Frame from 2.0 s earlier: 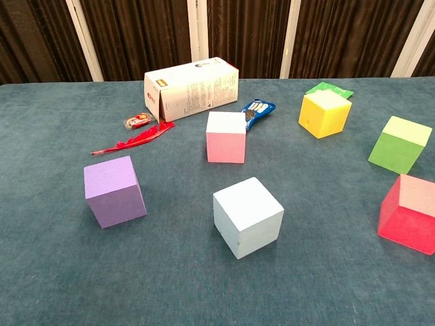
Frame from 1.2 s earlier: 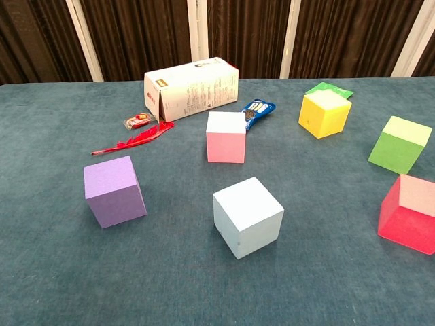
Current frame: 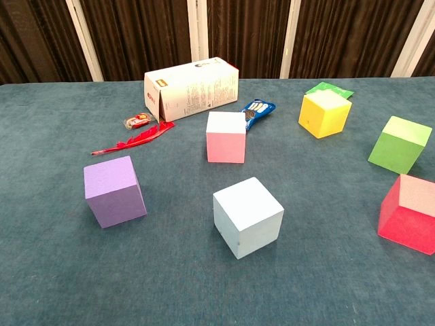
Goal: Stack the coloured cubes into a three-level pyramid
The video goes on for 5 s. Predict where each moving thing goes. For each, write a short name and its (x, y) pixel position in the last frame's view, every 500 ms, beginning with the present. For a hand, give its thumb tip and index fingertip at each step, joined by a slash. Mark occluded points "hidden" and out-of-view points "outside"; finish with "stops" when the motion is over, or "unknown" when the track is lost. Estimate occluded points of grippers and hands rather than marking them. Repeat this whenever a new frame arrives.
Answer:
green cube: (400, 145) (400, 145) (400, 145) (400, 145) (400, 145) (400, 145) (400, 145) (400, 145) (397, 144) (372, 137) (318, 137)
right robot hand: outside (387, 137)/(363, 69) (355, 124)/(335, 64) (372, 134)/(355, 71) (404, 143)/(393, 82) (403, 153)/(395, 101) (410, 154)/(404, 109) (407, 157)/(405, 118) (404, 157)/(402, 120) (379, 150)/(377, 112) (328, 150)/(319, 111)

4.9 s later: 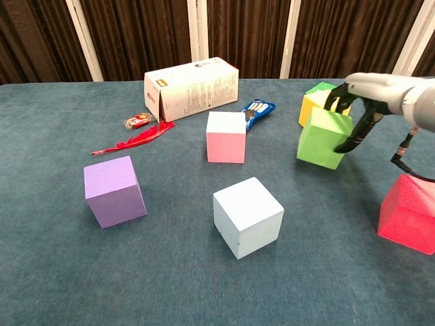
green cube: (324, 137) (292, 135) (282, 131) (270, 132) (267, 132) (264, 136) (263, 138) stops
right robot hand: (335, 150)/(326, 111) (301, 151)/(292, 110) (290, 146)/(282, 106) (279, 147)/(269, 107) (276, 146)/(266, 107) (274, 149)/(262, 111) (272, 151)/(261, 113) (271, 151)/(260, 113) (270, 153)/(260, 114) (268, 152)/(257, 113) (268, 155)/(252, 110)

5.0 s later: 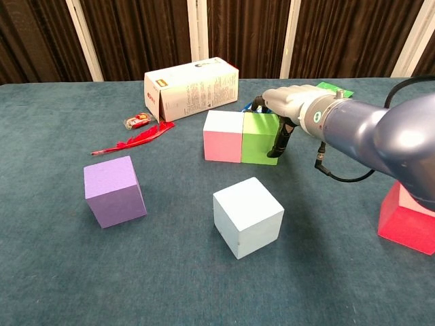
left robot hand: outside outside outside outside outside outside (7, 185)/(29, 124) (44, 196)/(70, 132) (61, 197)/(86, 133) (79, 204)/(100, 141) (99, 206)/(116, 153)
right robot hand: (268, 155)/(252, 110) (273, 137)/(255, 75) (383, 107)/(372, 26) outside outside outside outside outside outside outside outside

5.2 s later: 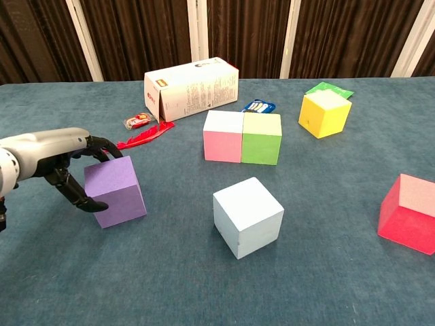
purple cube: (115, 192) (113, 187) (103, 173) (94, 140) (103, 109) (121, 105) (139, 110) (154, 115) (166, 118) (173, 122) (179, 126)
left robot hand: (107, 206)/(122, 159) (102, 195)/(114, 157) (90, 179)/(106, 144) (78, 144)/(100, 111) (88, 111)/(109, 82) (109, 107)/(124, 80) (129, 111)/(143, 85) (145, 117)/(158, 91) (157, 121)/(169, 95) (163, 125)/(176, 99) (170, 128)/(182, 102)

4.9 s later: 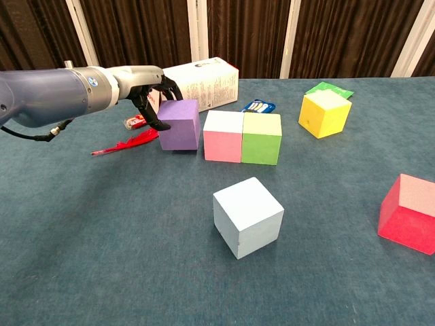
purple cube: (179, 124) (182, 131) (185, 132) (188, 133) stops
left robot hand: (169, 127)/(181, 101) (173, 134)/(186, 107) (176, 134)/(188, 108) (179, 137)/(192, 109) (179, 137)/(192, 110) (180, 137)/(194, 109) (179, 140)/(194, 109) (177, 139)/(194, 99) (176, 131)/(193, 92) (182, 134)/(198, 99) (184, 135)/(197, 106)

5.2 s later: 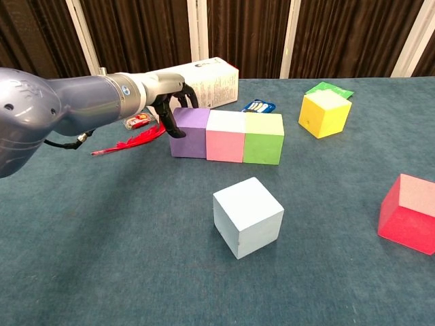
left robot hand: (185, 135)/(197, 109) (181, 133)/(194, 107) (179, 135)/(193, 109) (181, 137)/(193, 110) (183, 138)/(195, 110) (183, 139)/(196, 109) (184, 139)/(199, 98) (130, 60)/(150, 41) (90, 1)/(112, 0) outside outside

